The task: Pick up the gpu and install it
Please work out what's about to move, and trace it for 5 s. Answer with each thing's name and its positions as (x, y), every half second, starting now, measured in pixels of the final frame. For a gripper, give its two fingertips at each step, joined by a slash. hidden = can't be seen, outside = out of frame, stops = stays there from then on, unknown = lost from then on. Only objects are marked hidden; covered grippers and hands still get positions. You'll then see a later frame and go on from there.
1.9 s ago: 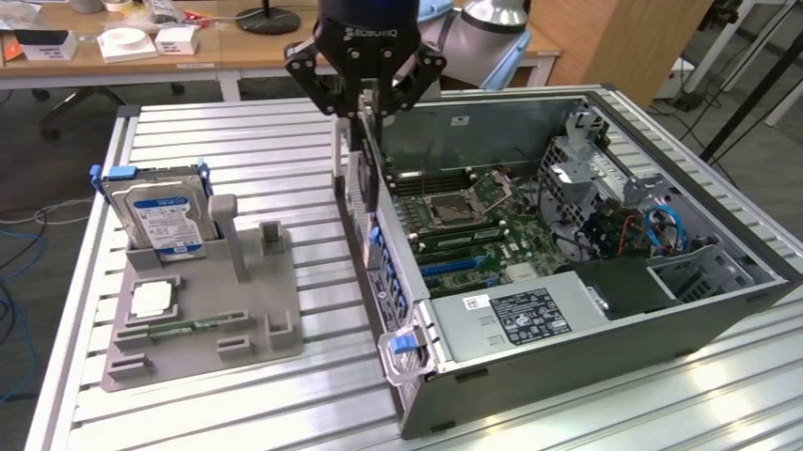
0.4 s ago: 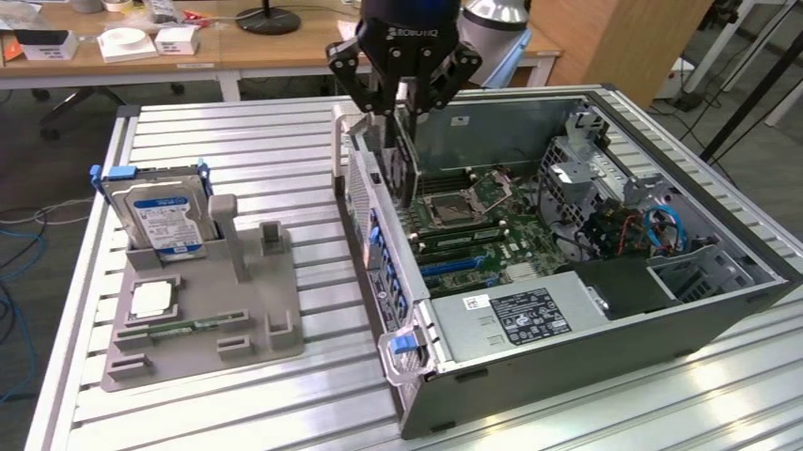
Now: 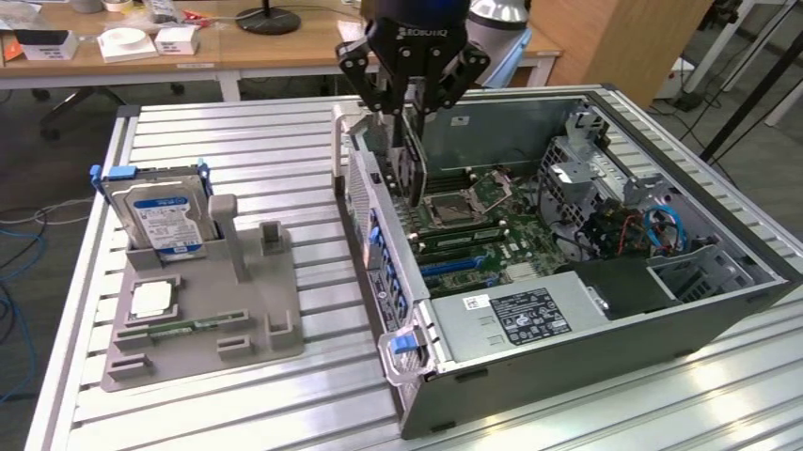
graphics card: (408, 150) (417, 149) (426, 148) (441, 146) (454, 144) (467, 142) (481, 140) (493, 138) (506, 137) (519, 135) (532, 133)
gripper: (409, 144)/(394, 145) (418, 143)/(402, 144) (426, 143)/(410, 144) (440, 141)/(425, 142) (454, 140)/(439, 141) (468, 139)/(453, 140) (483, 137)/(468, 138) (497, 136)/(483, 137) (512, 135)/(499, 135) (526, 133)/(513, 134) (539, 132)/(526, 133)

